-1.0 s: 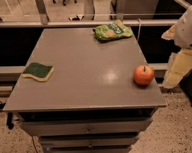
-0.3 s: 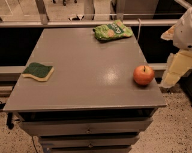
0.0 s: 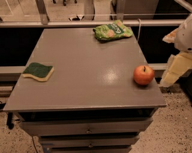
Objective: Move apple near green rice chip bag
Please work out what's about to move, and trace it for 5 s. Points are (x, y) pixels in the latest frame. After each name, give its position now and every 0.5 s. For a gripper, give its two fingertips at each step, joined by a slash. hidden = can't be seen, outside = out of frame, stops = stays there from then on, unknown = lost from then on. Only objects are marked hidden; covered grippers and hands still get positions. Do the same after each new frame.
red apple: (144, 75) (144, 75) (144, 75) (144, 75) (144, 74) (144, 70) (142, 60) (138, 57) (129, 49) (121, 38) (119, 33)
robot gripper: (163, 85)/(163, 40) (157, 87)/(161, 47) (150, 91)/(156, 54) (144, 88)/(151, 57) (140, 84)/(147, 61) (139, 76)/(143, 59) (136, 67)/(141, 50) (133, 64)/(137, 48) (124, 55)/(129, 39) (116, 44)/(122, 29) (113, 38)/(120, 25)

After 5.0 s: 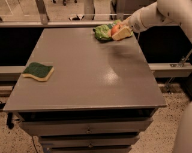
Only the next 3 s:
red apple: (119, 33) (120, 34) (121, 36) (122, 37) stops
robot gripper: (113, 38)/(120, 25) (115, 39)/(121, 26) (116, 40)/(122, 28) (117, 41)/(123, 29) (118, 42)/(123, 29) (118, 43)/(123, 29) (119, 45)/(124, 29)

